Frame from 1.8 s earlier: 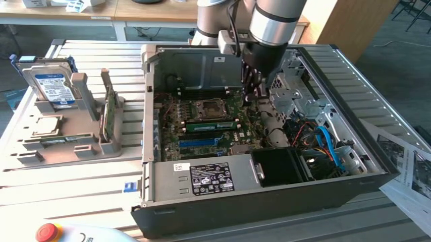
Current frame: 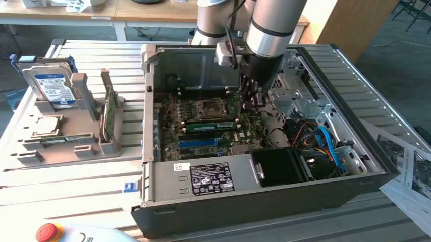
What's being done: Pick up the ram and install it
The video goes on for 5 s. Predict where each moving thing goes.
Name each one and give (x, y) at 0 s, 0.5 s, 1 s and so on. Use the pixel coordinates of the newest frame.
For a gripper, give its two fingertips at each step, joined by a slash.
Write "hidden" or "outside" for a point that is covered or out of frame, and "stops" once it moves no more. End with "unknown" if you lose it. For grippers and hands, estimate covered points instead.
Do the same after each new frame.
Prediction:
gripper: (242, 112)/(242, 113) (242, 114)/(242, 114) (241, 115)/(241, 115) (241, 116)/(241, 116) (241, 117)/(241, 117) (240, 118)/(240, 118) stops

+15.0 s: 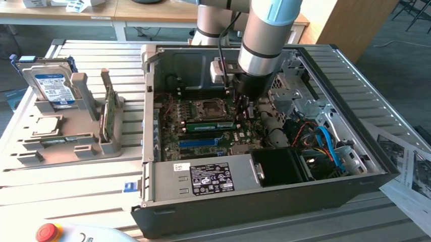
gripper: (236, 123)/(236, 123) (236, 123)/(236, 123) (236, 123)/(236, 123) (236, 123)/(236, 124) (236, 123)/(236, 124) (236, 123)/(236, 123) (237, 121)/(237, 121) (237, 119)/(237, 119) (238, 117)/(238, 117) stops

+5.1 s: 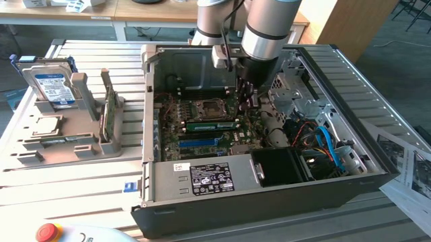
gripper: (239, 114)/(239, 114) (239, 112)/(239, 112) (239, 112)/(239, 112) (239, 112)/(239, 112) (236, 112)/(236, 112) (231, 112)/(232, 113) (227, 113)/(228, 113) (223, 113)/(223, 113) (219, 113)/(219, 113) (216, 113)/(216, 114) (214, 113)/(214, 114)

